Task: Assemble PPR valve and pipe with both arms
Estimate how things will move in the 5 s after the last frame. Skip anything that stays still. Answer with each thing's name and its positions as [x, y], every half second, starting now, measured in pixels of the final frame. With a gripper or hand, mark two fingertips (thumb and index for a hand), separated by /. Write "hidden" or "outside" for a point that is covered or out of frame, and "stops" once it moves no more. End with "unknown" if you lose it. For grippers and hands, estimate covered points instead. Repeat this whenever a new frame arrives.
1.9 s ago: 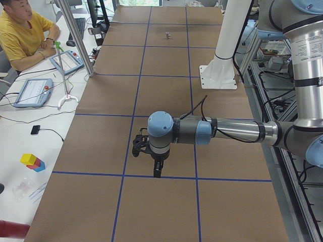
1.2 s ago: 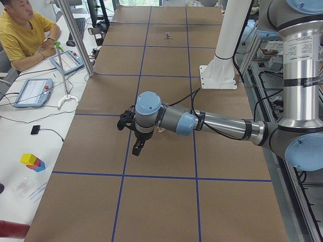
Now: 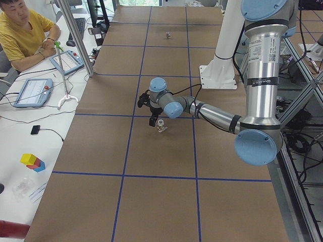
white PPR valve: [161, 126] [161, 126] [161, 119] [161, 112] [163, 98] [167, 75] [161, 70] [156, 67] [154, 70] stops
hand on the right: [42, 45]/[43, 49] [42, 45]/[43, 49] [42, 45]/[43, 49] [42, 45]/[43, 49] [41, 43]/[42, 47] [40, 38]/[41, 42] [38, 20]/[37, 18] [36, 7]/[33, 2] stops
robot's left gripper: [154, 126]/[159, 115] [157, 128]/[163, 118] [159, 130]/[164, 121] [160, 123]/[163, 118] [162, 99]/[163, 95] [167, 77]/[167, 73] [159, 67]/[159, 63] [157, 68]/[157, 64] [155, 71]/[155, 67] stops

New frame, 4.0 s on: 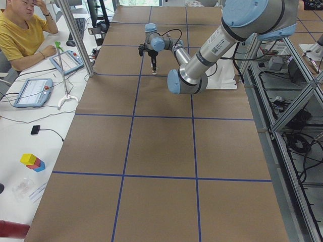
robot's left gripper: [155, 71]/[155, 67] [154, 72]/[154, 69] [154, 72]/[154, 69] [154, 71]/[154, 63] [156, 70]/[157, 62] [155, 80]/[160, 72] [149, 95]/[156, 87] [149, 99]/[156, 92] stops
robot's right gripper: [166, 2]/outside [166, 2]/outside [166, 2]/outside [167, 2]/outside [165, 5]/[165, 2] [163, 16]/[164, 13] [164, 28]/[165, 24] [165, 33]/[166, 28] [167, 36]/[167, 31] [167, 36]/[167, 34] [164, 34]/[164, 33]

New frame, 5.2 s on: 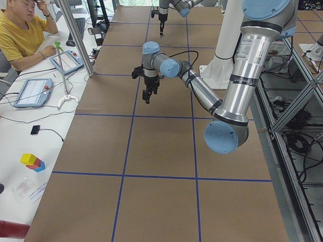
small metal pipe fitting: [161, 36] [159, 45] [156, 54] [155, 61] [154, 61] [153, 62] stops
robot's left gripper: [147, 104]/[155, 95] [138, 122]/[148, 112] [136, 129]/[147, 118] stops
robot's right gripper: [161, 35]/[161, 34] [156, 44]/[157, 43] [154, 54]/[156, 52] [152, 59]/[154, 58] [151, 60]/[153, 59] [151, 61]/[153, 59] [151, 61]/[153, 60] stops

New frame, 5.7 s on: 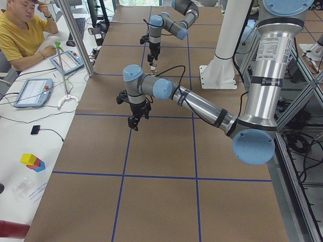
robot's left gripper: [137, 130]/[147, 119] [137, 130]/[147, 119] [134, 133]/[144, 121] [129, 152]/[138, 138] [133, 173]/[139, 155] [140, 178]/[145, 159] [143, 174]/[148, 156] [143, 172]/[148, 154] [146, 174]/[150, 156] [146, 175]/[151, 157] [147, 177]/[151, 159]
robot's right gripper: [150, 65]/[155, 60] [149, 64]/[155, 58] [144, 56]/[149, 51] [146, 40]/[149, 35] [150, 26]/[150, 20] [157, 10]/[155, 5] [164, 3]/outside [169, 3]/outside stops

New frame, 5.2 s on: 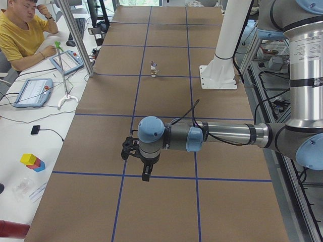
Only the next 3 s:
hand on the left: [52, 46]/[56, 49] [52, 47]/[56, 49] [52, 47]/[56, 50] [52, 48]/[57, 52] [56, 42]/[62, 48] stops

